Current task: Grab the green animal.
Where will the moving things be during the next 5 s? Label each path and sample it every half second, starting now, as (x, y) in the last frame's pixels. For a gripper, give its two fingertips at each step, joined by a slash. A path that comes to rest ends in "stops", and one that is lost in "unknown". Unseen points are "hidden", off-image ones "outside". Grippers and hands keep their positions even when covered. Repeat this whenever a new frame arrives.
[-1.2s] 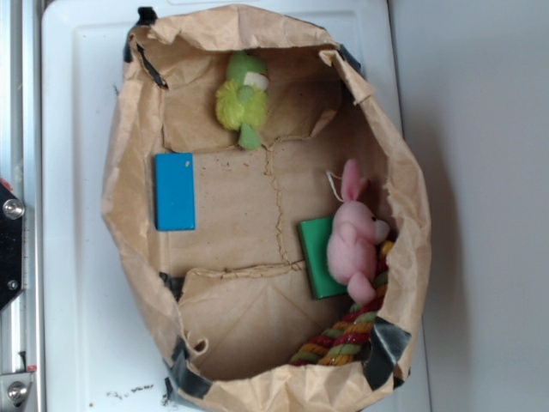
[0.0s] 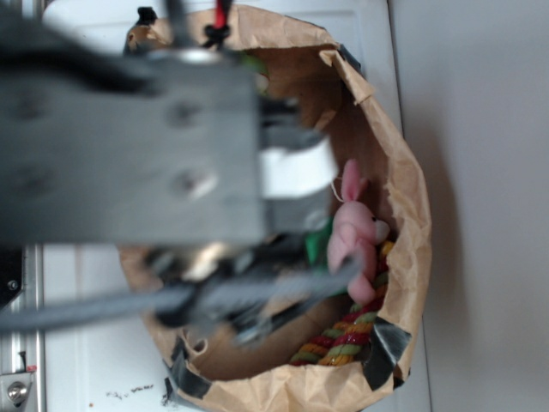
robot gripper: (178, 288)/(93, 240) (258, 227)/(171, 177) (267, 208)/(181, 159) (258, 199)/(173, 152) (252, 194)/(168, 148) (256, 190)/(173, 145) (278, 171)/(202, 132) (279, 156)/(208, 123) (270, 140)/(202, 111) (272, 124)/(208, 99) (274, 117)/(213, 94)

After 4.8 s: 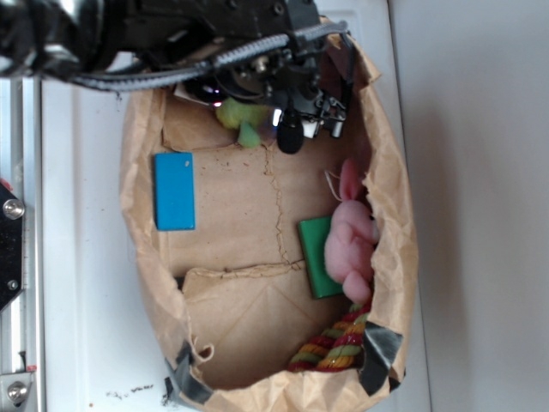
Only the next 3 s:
green plush animal: (243, 100) (240, 98) (239, 99) (240, 100) (223, 109) (206, 118) (189, 127)
robot gripper: (275, 118)/(212, 94) (271, 117)/(214, 96) (264, 119)/(214, 101) (248, 116)/(228, 108) (234, 126)/(210, 116) (220, 136)/(192, 124) (206, 146)/(174, 131)

